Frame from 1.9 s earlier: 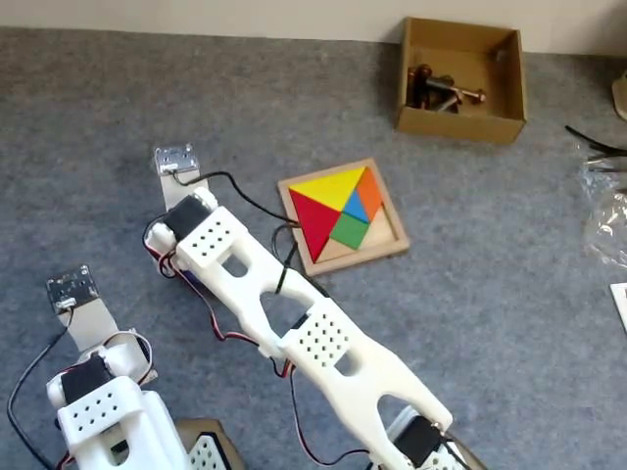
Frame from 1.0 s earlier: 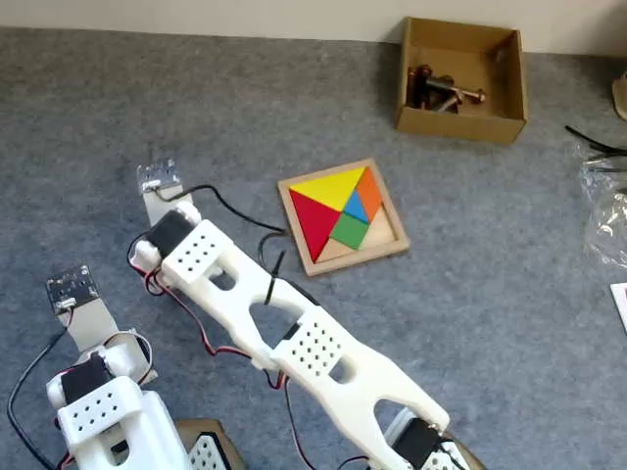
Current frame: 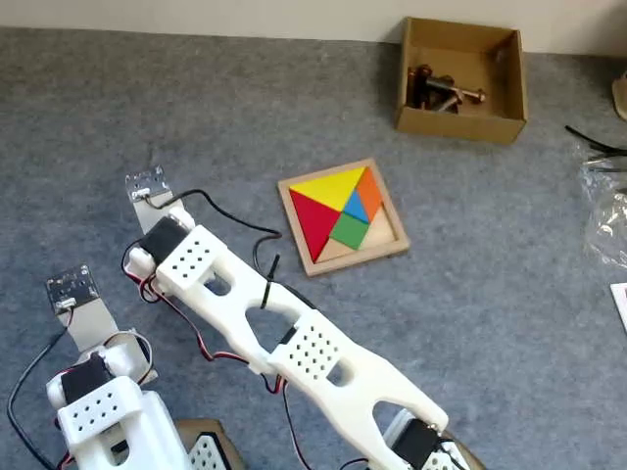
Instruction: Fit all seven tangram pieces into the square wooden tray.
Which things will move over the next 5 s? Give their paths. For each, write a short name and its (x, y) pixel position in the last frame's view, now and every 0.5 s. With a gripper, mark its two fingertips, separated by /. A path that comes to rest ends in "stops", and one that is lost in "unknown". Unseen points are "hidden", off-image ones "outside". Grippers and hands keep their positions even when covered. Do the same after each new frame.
right gripper: (193, 288)/(217, 277) (193, 288)/(217, 277) (218, 276)/(237, 266) (230, 269)/(248, 259) (223, 249)/(241, 240) (215, 260)/(232, 251) (215, 262)/(233, 254) (215, 263)/(234, 255) (215, 263)/(234, 255) (235, 247)/(255, 239) (238, 229)/(258, 221)

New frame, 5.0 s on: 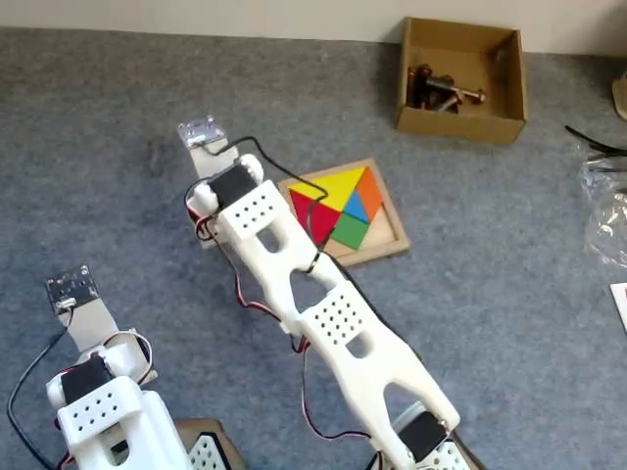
right gripper: (238, 229)/(258, 221) (248, 225)/(267, 217) (256, 221)/(276, 213) (258, 219)/(278, 211) (255, 212)/(275, 204) (245, 195)/(265, 187) (235, 183)/(255, 175) (229, 196)/(248, 189) (230, 194)/(249, 188) (229, 196)/(249, 190) (227, 203)/(247, 197)

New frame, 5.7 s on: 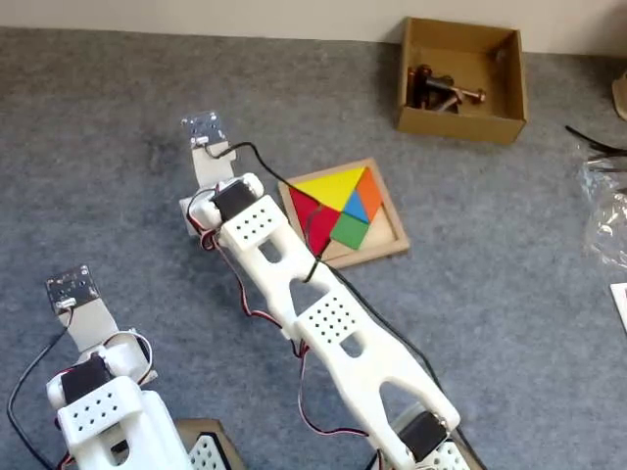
right gripper: (224, 212)/(244, 208) (226, 211)/(246, 207) (234, 206)/(254, 202) (239, 202)/(259, 198) (237, 205)/(257, 201) (233, 213)/(252, 208) (226, 228)/(244, 219) (225, 230)/(244, 221) (225, 230)/(244, 221) (228, 242)/(247, 233) (233, 251)/(252, 241)

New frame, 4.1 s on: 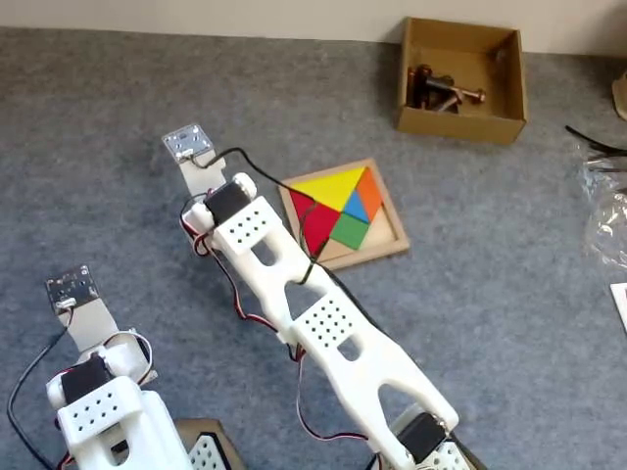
left gripper: (123, 382)/(140, 375) (123, 382)/(140, 375) (124, 382)/(141, 375) (125, 381)/(142, 374) (126, 381)/(143, 374) (126, 381)/(143, 374) (126, 381)/(143, 374) (136, 376)/(153, 372) stops
right gripper: (225, 230)/(244, 221) (229, 245)/(247, 236) (234, 251)/(254, 241) (240, 250)/(261, 239) (245, 250)/(268, 237) (247, 255)/(270, 239) (249, 259)/(271, 241) (238, 272)/(262, 251) (233, 277)/(258, 255) (229, 281)/(255, 258) (227, 284)/(254, 260)

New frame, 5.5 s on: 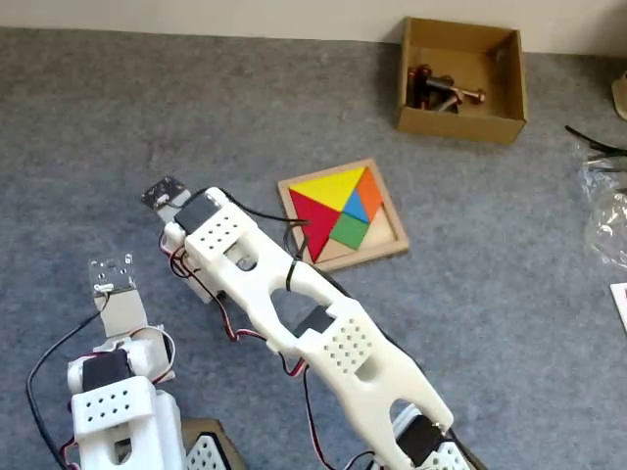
purple tangram piece: (240, 272) (240, 272) hidden hidden hidden (275, 221) (307, 202) (356, 190) (377, 178) (374, 207) (380, 223)
right gripper: (227, 284)/(255, 261) (226, 283)/(256, 263) (227, 281)/(254, 263) (228, 279)/(252, 263) (229, 267)/(253, 253) (257, 233)/(282, 222) (294, 207)/(320, 196) (344, 196)/(370, 182) (371, 190)/(391, 168) (378, 221)/(385, 194) (387, 236)/(388, 210)

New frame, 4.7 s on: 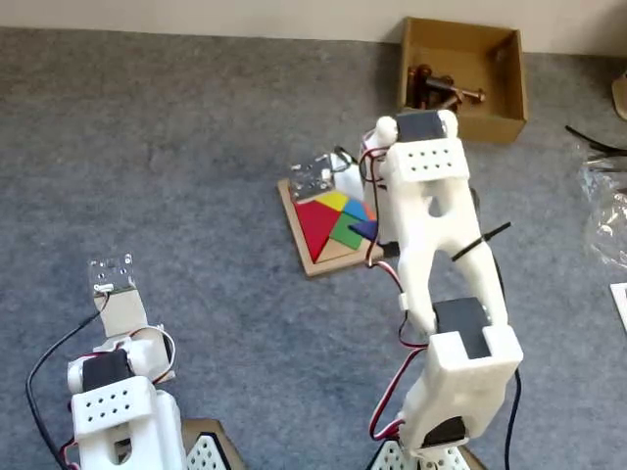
purple tangram piece: (372, 230) (385, 218) (397, 207) (397, 214) (398, 220) (403, 227) (394, 238) (393, 242) (391, 247) stops
right gripper: (380, 243)/(381, 216) (392, 232)/(393, 205) (405, 221)/(406, 194) (408, 227)/(401, 201) (411, 231)/(395, 208) (415, 233)/(394, 216) (406, 243)/(385, 227) (404, 248)/(384, 232) (403, 252)/(382, 236) stops

